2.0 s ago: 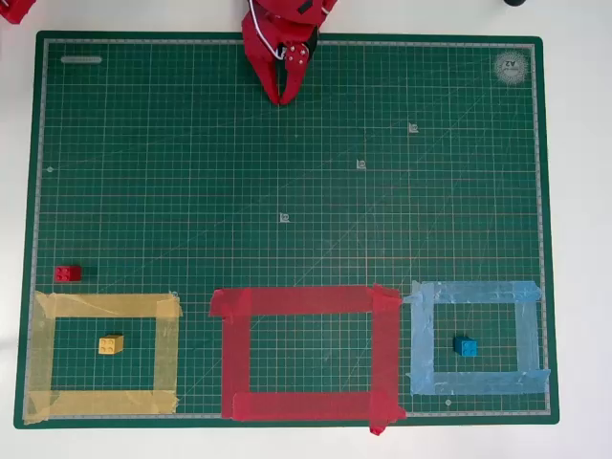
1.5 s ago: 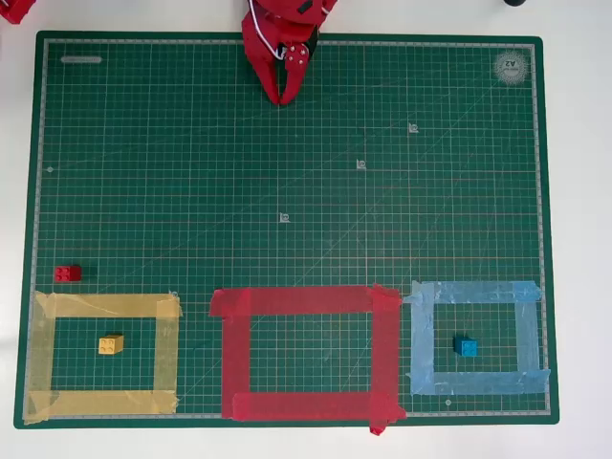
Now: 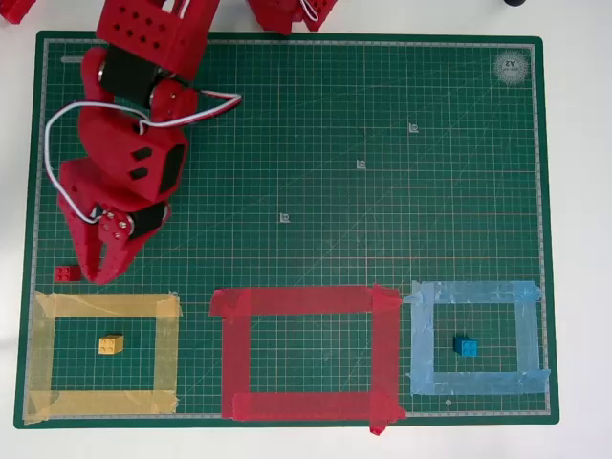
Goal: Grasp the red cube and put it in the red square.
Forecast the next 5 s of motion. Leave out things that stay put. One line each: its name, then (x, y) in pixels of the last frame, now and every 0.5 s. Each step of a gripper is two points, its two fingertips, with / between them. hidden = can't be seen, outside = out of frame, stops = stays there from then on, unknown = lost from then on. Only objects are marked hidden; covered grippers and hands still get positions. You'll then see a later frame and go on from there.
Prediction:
gripper: (98, 280)/(99, 281) (34, 268)/(35, 269) (82, 250)/(83, 250) (88, 247)/(100, 257) (82, 248)/(120, 279) (63, 262)/(100, 293) (50, 263)/(87, 295) (40, 266)/(75, 298) (40, 267)/(71, 295) (47, 267)/(77, 294) (46, 267)/(60, 280)

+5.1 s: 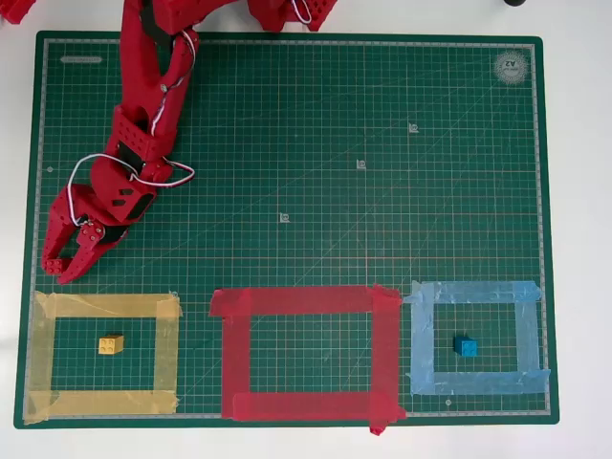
red cube: (57, 266) (95, 278) (153, 287) (255, 296) (270, 319) (251, 331) (253, 332) (269, 329) (274, 329) stops
gripper: (47, 267)/(57, 276) (47, 264)/(57, 273) (138, 301)/(151, 308) (263, 310)/(279, 311) (264, 342)/(278, 343) (243, 351)/(257, 353) (244, 340)/(258, 342) (266, 341)/(280, 343) (266, 342)/(287, 344) (260, 343)/(287, 347) (233, 328)/(268, 334)

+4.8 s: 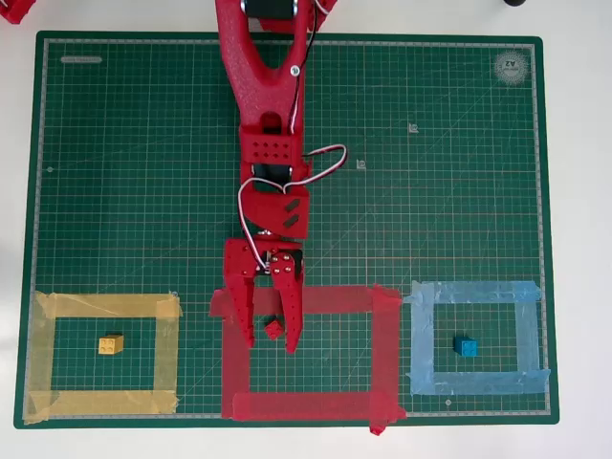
red cube: (274, 329) (274, 329) (274, 329) (274, 329) (274, 329) (275, 331) (276, 341) (278, 352) (279, 359) stops
gripper: (254, 351)/(286, 356) (232, 282)/(238, 283) (245, 281)/(246, 281) (260, 303)/(261, 303) (266, 310)/(267, 310) (269, 318)/(270, 318) (271, 327)/(272, 327) (269, 349)/(270, 349) (268, 352)/(269, 352) (265, 274)/(266, 274) (285, 175)/(287, 175)

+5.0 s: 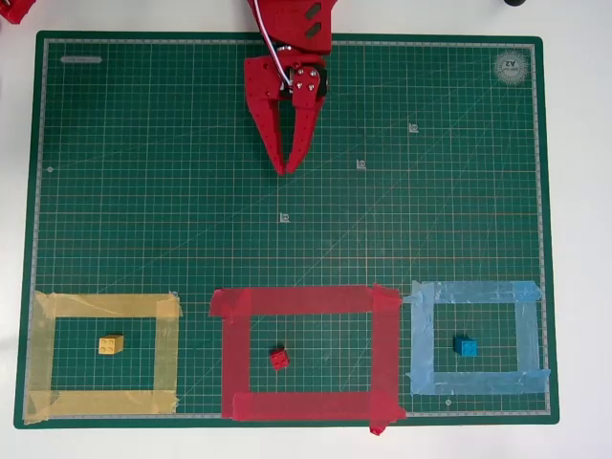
gripper: (285, 175)/(287, 175) (282, 125)/(283, 125) (281, 103)/(282, 104) stops

